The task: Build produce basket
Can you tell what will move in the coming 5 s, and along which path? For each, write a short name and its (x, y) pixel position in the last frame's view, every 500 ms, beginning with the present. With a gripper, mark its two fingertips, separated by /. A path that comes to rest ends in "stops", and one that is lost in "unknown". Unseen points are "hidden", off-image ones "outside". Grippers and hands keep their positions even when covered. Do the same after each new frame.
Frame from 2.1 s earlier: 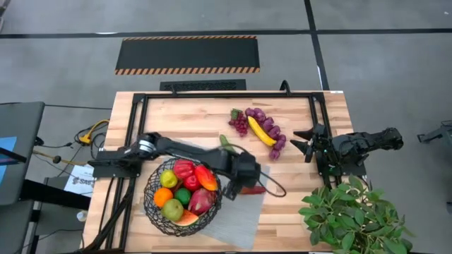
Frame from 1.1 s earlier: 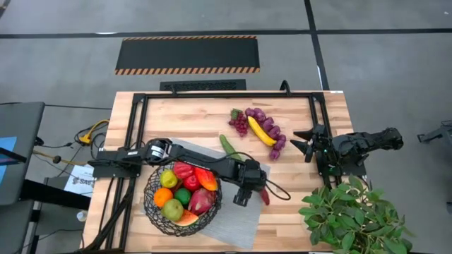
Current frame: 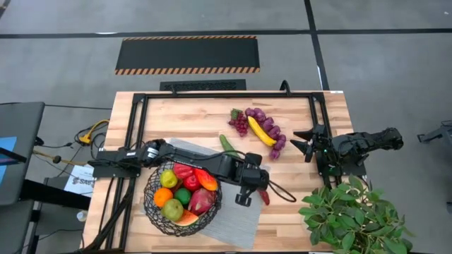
dark red chili pepper: (261, 190) (261, 190) (261, 190) (261, 190) (261, 190) (261, 190) (264, 189) (271, 187) (274, 186) stops
robot's left gripper: (258, 181)/(258, 181) (256, 182)/(256, 182) (250, 175)/(250, 175) (219, 177)/(219, 177) (231, 183)/(230, 185) (257, 176)/(251, 187) (266, 182)/(259, 191) (267, 181)/(261, 190) (267, 185)/(266, 187) (269, 183)/(269, 183) (273, 178)/(270, 188)

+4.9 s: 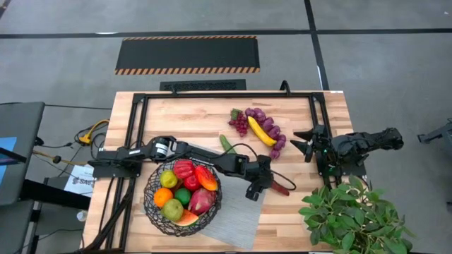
dark red chili pepper: (276, 186) (276, 186) (276, 186) (275, 184) (267, 183) (235, 184) (201, 182) (189, 183) (185, 185) (181, 187) (179, 188)
robot's left gripper: (271, 179)/(268, 187) (278, 181)/(274, 192) (275, 181)/(272, 190) (272, 182)/(271, 186) (266, 181)/(264, 185) (234, 181)/(232, 186) (194, 179)/(193, 186) (185, 184)/(184, 191) (175, 187)/(175, 195) (185, 177)/(185, 191) (217, 143)/(220, 156)

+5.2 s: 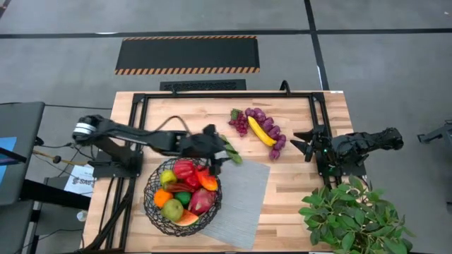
green cucumber: (230, 149) (230, 149) (230, 149) hidden hidden hidden hidden hidden hidden (174, 184) (174, 177)
robot's left gripper: (229, 144)/(231, 157) (241, 146)/(242, 158) (242, 146)/(240, 158) (236, 149)/(232, 160) (235, 152)/(234, 156) (242, 147)/(241, 152) (242, 152)/(241, 157) (217, 180)/(215, 186) (199, 193)/(198, 200) (183, 185)/(185, 192) (182, 168)/(184, 178)

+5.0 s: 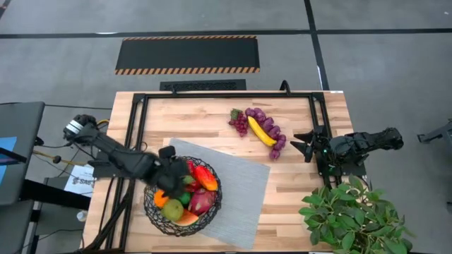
yellow banana: (260, 132) (260, 132) (260, 132) (260, 132) (260, 132) (260, 132) (262, 132) (264, 132) (262, 138) (238, 143) (205, 169)
robot's left gripper: (182, 168)/(184, 178) (204, 157)/(203, 168) (242, 115)/(244, 124) (267, 126)/(268, 135) (275, 137)/(274, 146) (274, 141)/(274, 147) (274, 142)/(274, 142) (278, 139)/(278, 139) (273, 147)/(273, 147) (247, 160)/(247, 160) (210, 174)/(210, 174)

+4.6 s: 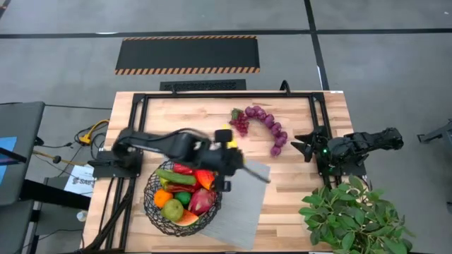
yellow banana: (232, 145) (198, 176) (194, 208) (195, 210) (195, 213) (197, 216) (195, 215) (191, 215) (188, 217) stops
robot's left gripper: (240, 160)/(240, 160) (205, 181)/(205, 181) (195, 201)/(195, 201) (206, 178)/(207, 187) (211, 201)/(209, 216) (220, 213)/(217, 227) (220, 216)/(219, 219) (217, 214)/(217, 215) (215, 213)/(215, 213) (213, 213)/(213, 214) (209, 202)/(210, 211)

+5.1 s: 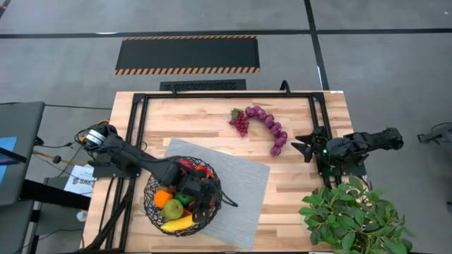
string of purple onions: (270, 127) (270, 127) (270, 127) (270, 127) (270, 127) (269, 126) (268, 127) (269, 131) (272, 134) (274, 140) (268, 143)
red grape bunch: (239, 122) (239, 122) (239, 122) (239, 122) (239, 122) (239, 122) (239, 122) (240, 122) (243, 122) (248, 125) (248, 132)
robot's left gripper: (211, 198)/(211, 209) (232, 160)/(233, 172) (269, 136)/(272, 146) (278, 143)/(281, 153) (274, 144)/(277, 153) (273, 146)/(275, 151) (273, 149)/(275, 155) (273, 154)/(275, 159) (275, 157)/(277, 162) (274, 161)/(276, 167) (273, 161)/(274, 168)

